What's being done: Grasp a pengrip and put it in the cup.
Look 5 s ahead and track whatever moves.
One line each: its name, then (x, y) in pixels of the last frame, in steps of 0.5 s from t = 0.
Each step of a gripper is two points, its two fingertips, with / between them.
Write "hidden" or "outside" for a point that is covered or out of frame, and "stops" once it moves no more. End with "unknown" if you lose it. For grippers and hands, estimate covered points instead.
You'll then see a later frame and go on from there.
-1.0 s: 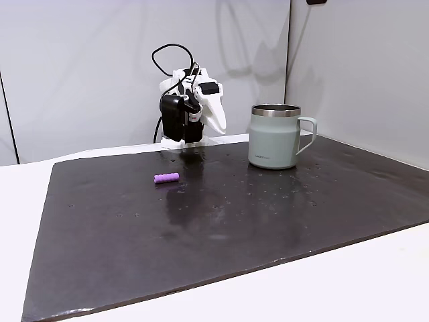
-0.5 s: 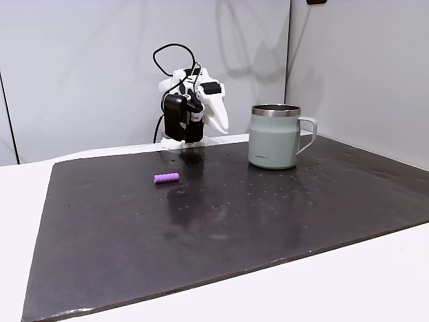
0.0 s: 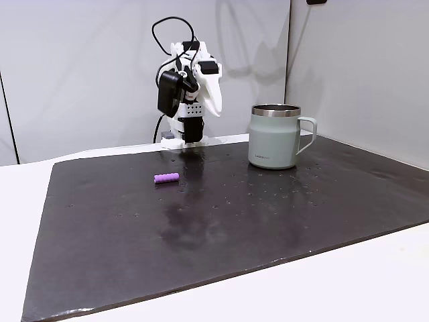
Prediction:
purple pen grip: (166, 178) (166, 178) (166, 178) (166, 178) (166, 178) (166, 178) (164, 174) (160, 157) (166, 91) (206, 74) (251, 73)
white robot gripper: (220, 112)/(218, 116) (200, 79)/(198, 83) (174, 87)/(172, 90) (159, 124)/(153, 125) (168, 158)/(161, 154) (173, 178)/(164, 171) (164, 180)/(160, 172) (160, 161)/(158, 154) (165, 93)/(163, 88) (207, 75)/(202, 73) (253, 73)/(246, 72)

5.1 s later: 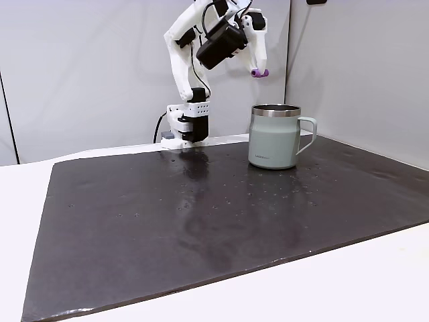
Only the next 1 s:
white robot gripper: (262, 74)/(255, 72) (281, 67)/(264, 76) (296, 62)/(271, 79)

